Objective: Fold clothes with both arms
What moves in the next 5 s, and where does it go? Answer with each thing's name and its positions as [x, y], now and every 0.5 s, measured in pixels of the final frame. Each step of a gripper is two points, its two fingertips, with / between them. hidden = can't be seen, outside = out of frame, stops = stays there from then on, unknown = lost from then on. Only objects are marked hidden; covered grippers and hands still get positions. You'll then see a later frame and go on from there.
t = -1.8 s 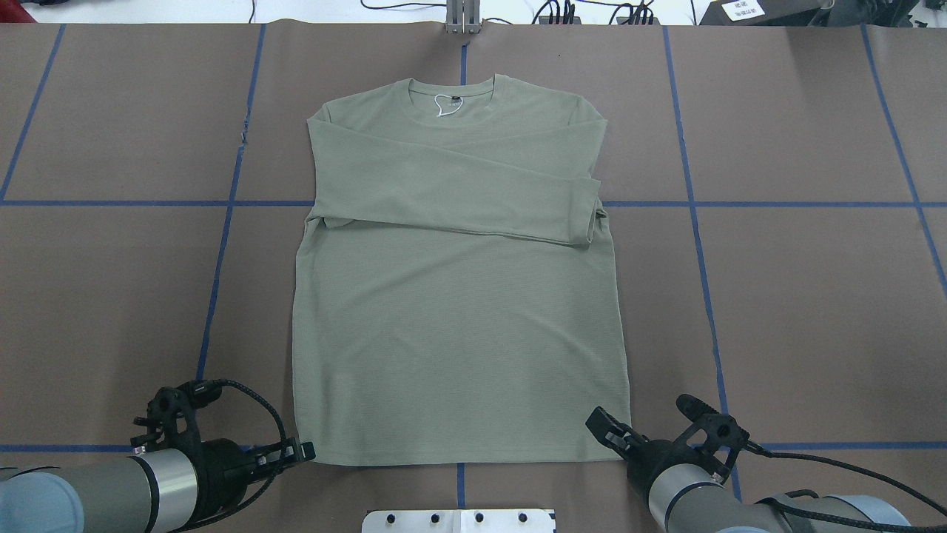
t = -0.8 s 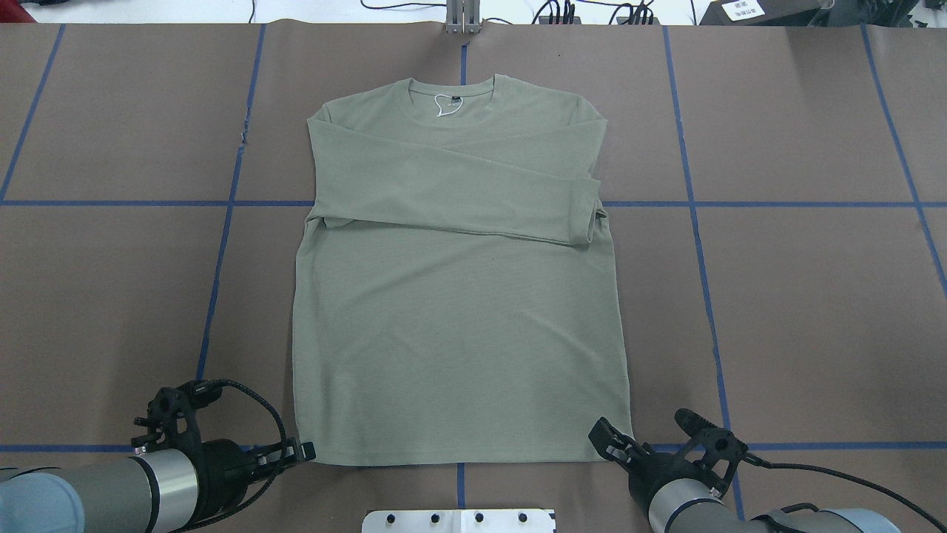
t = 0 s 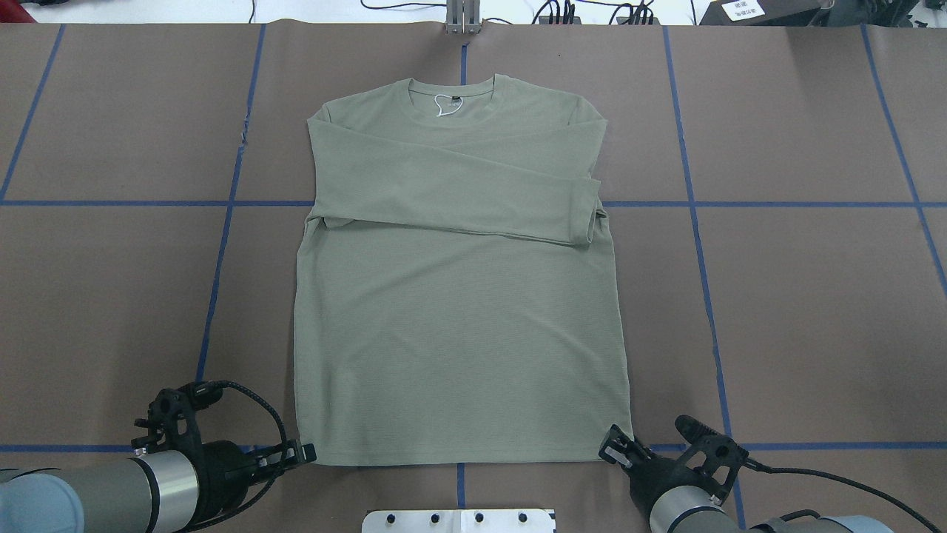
olive green long-sleeve shirt: [460, 277] [462, 277] [464, 315] [462, 320] [456, 282] [456, 258] [457, 252] [453, 248] stops
robot's left gripper: [312, 451]/[314, 451] [316, 451]/[318, 451] [302, 478]/[304, 477] [277, 479]/[280, 478] [279, 330]/[282, 329] [272, 248]/[275, 248] [310, 177]/[312, 177] [302, 177]/[305, 177] [288, 161]/[291, 161] [287, 160]/[289, 160] [282, 168]/[315, 172]
robot's right gripper: [606, 427]/[635, 443] [620, 428]/[622, 429] [657, 435]/[659, 437] [675, 426]/[678, 427] [619, 310]/[621, 312] [608, 218]/[611, 219] [589, 178]/[591, 178] [567, 151]/[569, 152] [585, 133]/[587, 134] [587, 145]/[590, 146] [568, 145]/[598, 153]

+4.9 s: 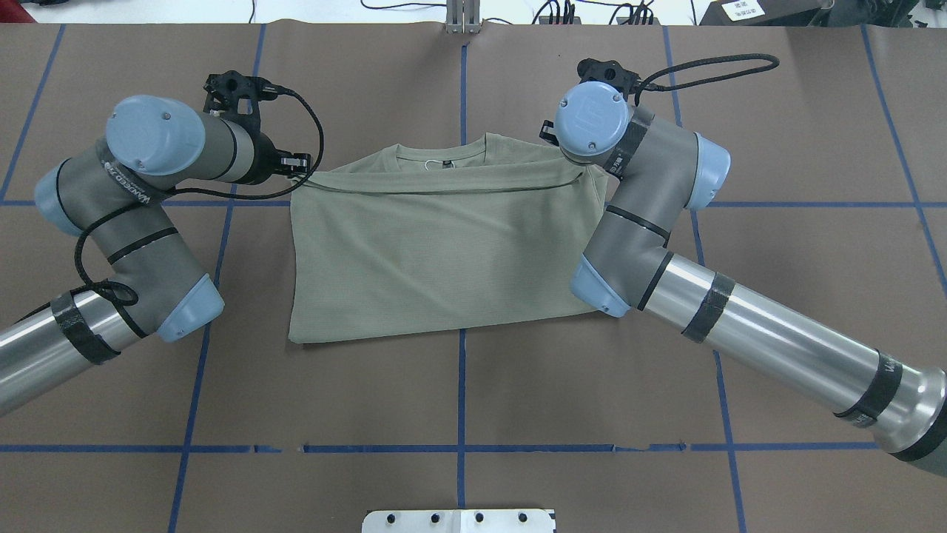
robot's left gripper: [282, 166]/[308, 168] [266, 184]/[317, 193] [254, 246]/[306, 254] [251, 319]/[304, 325] [280, 346]/[323, 347] [290, 342]/[328, 343] [291, 332]/[322, 332] [287, 326]/[316, 326] [292, 328]/[315, 328] [310, 324]/[311, 324] [260, 253]/[261, 254]
robot's right gripper: [573, 147]/[592, 153] [579, 141]/[632, 152] [591, 135]/[645, 146] [594, 135]/[649, 146] [592, 138]/[647, 148] [596, 141]/[651, 152] [600, 142]/[656, 153] stops

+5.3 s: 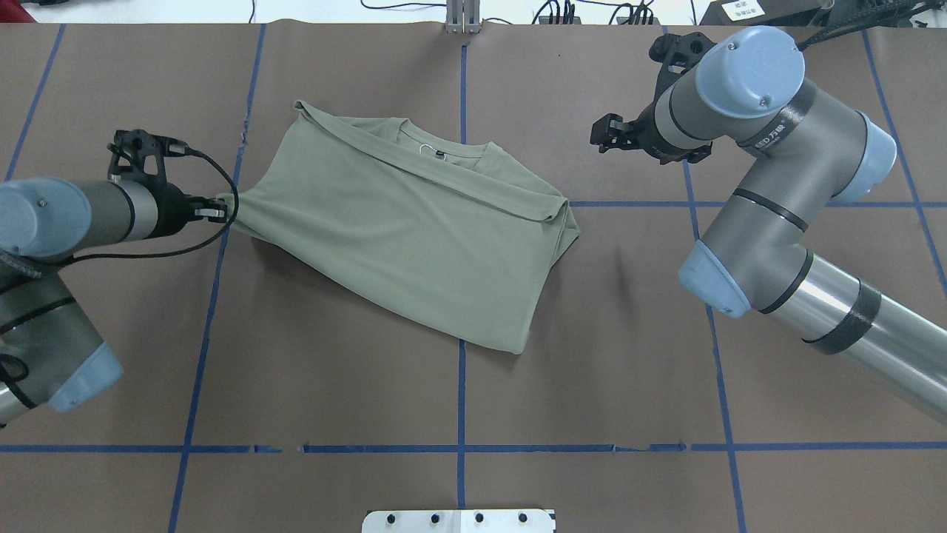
olive green long-sleeve shirt: [410, 221] [381, 200] [369, 180] [361, 176] stops
robot's left gripper: [222, 202]/[223, 202] [225, 108]/[226, 109] [213, 68]/[215, 68] [176, 62]/[214, 81] [191, 63]/[234, 76] [224, 98]/[266, 105] [228, 107]/[269, 114] stops
robot's right gripper: [603, 147]/[659, 158] [602, 149]/[657, 160] [596, 153]/[652, 163] [586, 154]/[641, 164] [540, 142]/[595, 157] [511, 144]/[561, 163] [496, 163]/[539, 180] [466, 170]/[502, 183] [461, 190]/[491, 200] [466, 205]/[488, 212] [470, 210]/[492, 217]

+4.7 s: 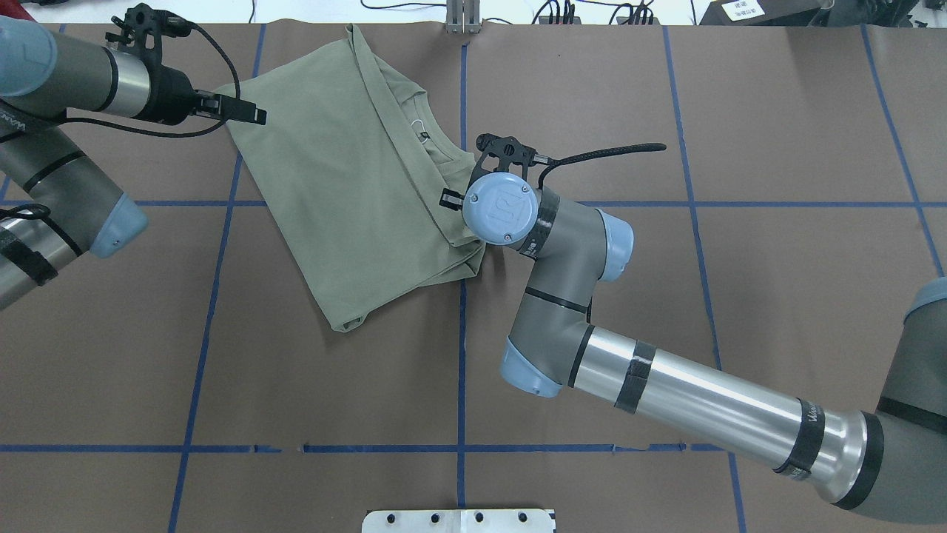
olive green long-sleeve shirt: [361, 176] [361, 176] [362, 178] [383, 207] [412, 243] [445, 283] stops
robot's right gripper: [468, 207]/[490, 214] [469, 211]/[491, 218] [477, 215]/[479, 216] [496, 244]/[497, 244] [527, 328]/[528, 328] [548, 369]/[550, 370] [524, 372]/[565, 378] [501, 381]/[562, 376] [504, 397]/[559, 384] [506, 397]/[548, 387] [506, 403]/[542, 393]

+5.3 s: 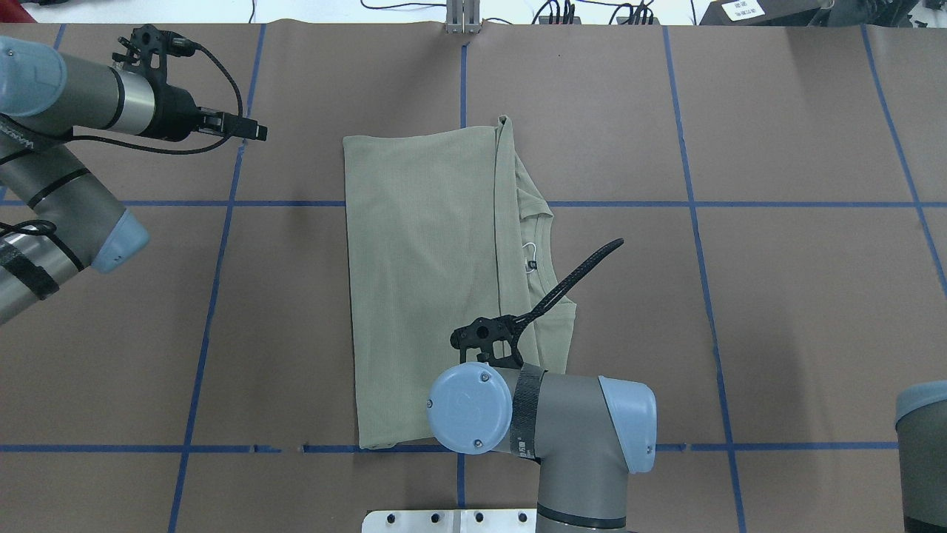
robot's right gripper: [507, 405]/[541, 396] [510, 408]/[536, 401] [506, 409]/[531, 402] [518, 407]/[521, 406] [546, 407]/[547, 407] [584, 406]/[584, 406] [585, 411]/[600, 409] [539, 384]/[597, 377] [526, 362]/[585, 352] [521, 346]/[576, 334] [534, 336]/[588, 323]

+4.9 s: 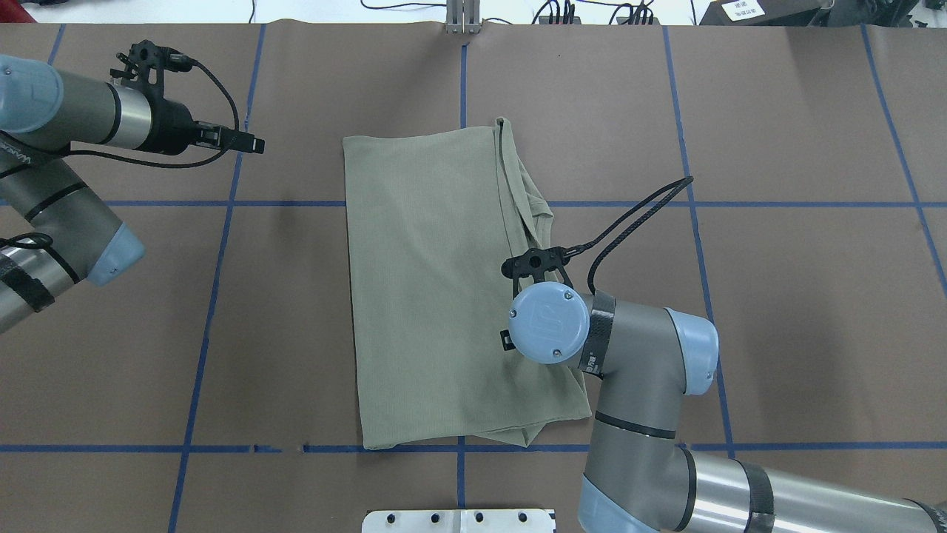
robot's left gripper: [224, 139]/[264, 147] [225, 140]/[264, 148] [225, 140]/[265, 148] [226, 139]/[266, 147] [226, 139]/[266, 147] [226, 140]/[266, 148] [226, 140]/[266, 148] [228, 138]/[268, 146] [243, 159]/[283, 163] [289, 248]/[336, 243] [334, 348]/[385, 334]
robot's right gripper: [527, 338]/[581, 326] [552, 329]/[605, 315] [591, 307]/[646, 294] [571, 278]/[628, 267] [513, 241]/[566, 233] [505, 220]/[556, 213] [532, 213]/[582, 204] [587, 193]/[639, 181] [583, 181]/[642, 173] [600, 205]/[660, 214] [606, 244]/[658, 265]

